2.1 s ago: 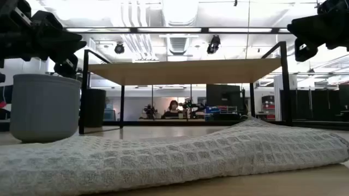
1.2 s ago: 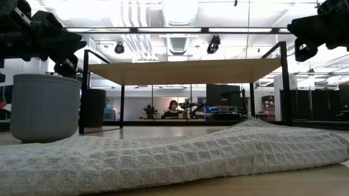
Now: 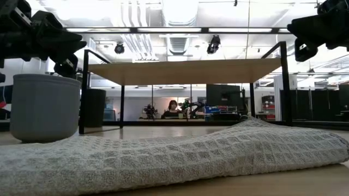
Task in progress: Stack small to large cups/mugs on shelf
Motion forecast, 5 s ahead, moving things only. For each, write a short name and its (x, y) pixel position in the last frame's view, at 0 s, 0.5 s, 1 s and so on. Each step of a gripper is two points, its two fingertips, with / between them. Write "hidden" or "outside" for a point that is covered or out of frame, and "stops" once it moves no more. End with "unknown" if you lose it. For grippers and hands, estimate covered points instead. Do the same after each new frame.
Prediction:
robot's left gripper: (84, 44)/(81, 40) (84, 44)/(81, 40) (85, 43)/(82, 39) outside outside outside outside outside outside outside (87, 16)/(87, 14)
robot's right gripper: (291, 24)/(288, 27) (291, 24)/(288, 27) (291, 24)/(288, 27) (291, 22)/(288, 25) (280, 28)/(279, 32) (280, 28)/(279, 32) outside outside outside outside outside

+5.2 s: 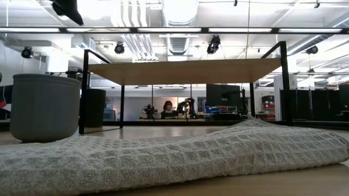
large gray mug: (46, 108) (46, 108) (46, 108) (46, 108) (46, 108) (50, 100) (71, 56) (91, 13) (118, 8) (146, 7) hidden
robot's left gripper: (87, 28)/(87, 26) (63, 29)/(62, 25) (52, 30)/(51, 25) (50, 60)/(50, 56) (48, 83)/(49, 81) (48, 89)/(48, 87) (51, 65)/(51, 65) outside outside outside outside

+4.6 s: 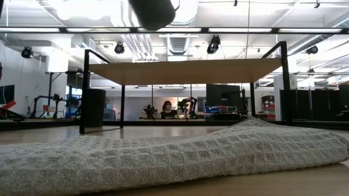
large gray mug: (152, 7) hidden hidden hidden hidden hidden (188, 0) hidden hidden (214, 3) (218, 13)
robot's right gripper: outside outside outside outside outside outside outside outside outside (226, 15)/(226, 15) (238, 21)/(238, 21)

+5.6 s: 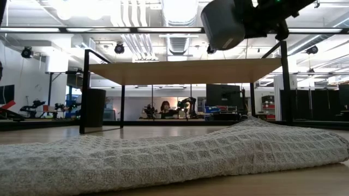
large gray mug: (223, 24) (218, 35) (221, 44) (220, 42) (223, 42) (222, 43) (220, 45) stops
robot's left gripper: outside outside outside outside outside outside outside outside (158, 4)/(158, 4) (177, 26)/(177, 26) (189, 40)/(189, 40)
robot's right gripper: (233, 38)/(233, 39) (227, 48)/(227, 48) (230, 60)/(231, 60) (229, 59)/(229, 59) (231, 63)/(231, 63) (231, 64)/(232, 64) (230, 64)/(233, 65) (230, 55)/(232, 57) (236, 18)/(237, 20) (234, 12)/(234, 12) (235, 12)/(235, 12)

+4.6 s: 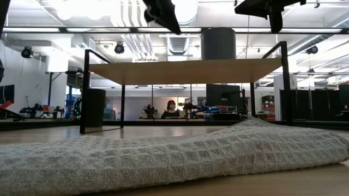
large gray mug: (218, 46) (218, 46) (218, 46) (222, 45) (225, 45) (229, 45) stops
robot's left gripper: (179, 33)/(179, 33) (189, 41)/(189, 41) (196, 37)/(196, 37) (200, 37)/(200, 37) (208, 44)/(208, 44) (177, 26)/(177, 26) (162, 10)/(162, 10) (156, 16)/(158, 14) (152, 16)/(155, 14) stops
robot's right gripper: (235, 12)/(235, 12) (235, 12)/(235, 12) (235, 12)/(235, 12) (235, 12)/(235, 12) (234, 12)/(234, 12) outside outside outside outside outside outside

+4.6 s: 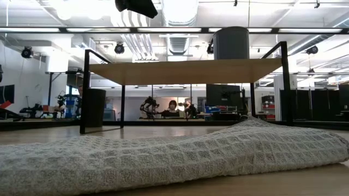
dark green cup: hidden hidden hidden hidden hidden hidden (262, 1) (193, 8) (186, 20) (187, 28) (186, 35)
robot's left gripper: (153, 15)/(155, 13) (153, 15)/(155, 13) (153, 16)/(155, 13) (153, 16)/(155, 13) (153, 16)/(155, 13) (153, 10)/(156, 7) (153, 5)/(156, 3) (147, 7)/(149, 4) (141, 7)/(143, 5) (159, 33)/(161, 31) (167, 39)/(169, 37)
robot's right gripper: outside outside outside outside outside outside outside outside (201, 20)/(201, 20) (198, 24)/(198, 24) (194, 31)/(194, 31)

